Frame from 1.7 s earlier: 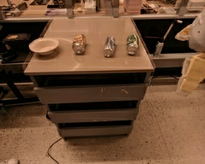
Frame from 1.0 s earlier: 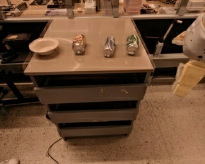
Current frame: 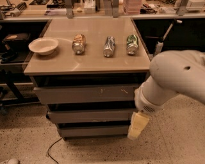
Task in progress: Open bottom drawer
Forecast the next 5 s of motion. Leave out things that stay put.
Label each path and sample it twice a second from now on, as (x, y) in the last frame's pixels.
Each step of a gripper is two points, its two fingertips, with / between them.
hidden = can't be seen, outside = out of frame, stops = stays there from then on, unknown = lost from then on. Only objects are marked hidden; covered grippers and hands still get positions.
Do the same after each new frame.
robot gripper with yellow fingers: (132, 138)/(135, 92) (132, 138)/(136, 92) (121, 144)/(127, 102) (105, 152)/(112, 116) (99, 155)/(108, 122) (100, 155)/(109, 123) (102, 152)/(113, 127) (103, 151)/(114, 127) (102, 149)/(112, 126) (101, 147)/(111, 126) (102, 146)/(111, 126)

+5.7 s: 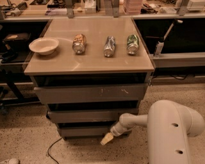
gray wooden drawer: (95, 123) (95, 123) (95, 123) (95, 124) (95, 125) (95, 127) (95, 128) (95, 131) (95, 131) (95, 133) (95, 136)
robot gripper with yellow fingers: (102, 143)/(112, 125) (102, 142)/(111, 124) (102, 143)/(110, 125) (102, 144)/(110, 126) (103, 143)/(110, 127) (104, 143)/(111, 128) (107, 139)/(112, 126) (106, 143)/(112, 129) (106, 142)/(112, 128) (107, 146)/(113, 132) (109, 151)/(115, 136)

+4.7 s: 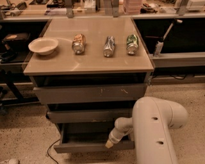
gray wooden drawer: (95, 134) (95, 137) (95, 138) (95, 138) (95, 138) (95, 139) (95, 139) (95, 139) (95, 139) (95, 141) (95, 143)
robot gripper with yellow fingers: (107, 147)/(113, 133) (109, 151)/(115, 136) (109, 150)/(115, 136) (109, 150)/(115, 136) (109, 150)/(115, 136) (106, 156)/(114, 138) (105, 158)/(114, 139) (108, 161)/(116, 142) (111, 163)/(119, 145) (113, 163)/(120, 148) (115, 163)/(122, 151)

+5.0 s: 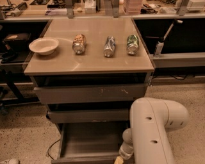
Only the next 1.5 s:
gray wooden drawer: (95, 143) (95, 148) (96, 152) (96, 154)
robot gripper with yellow fingers: (115, 163)/(122, 151) (118, 163)/(124, 156) outside outside

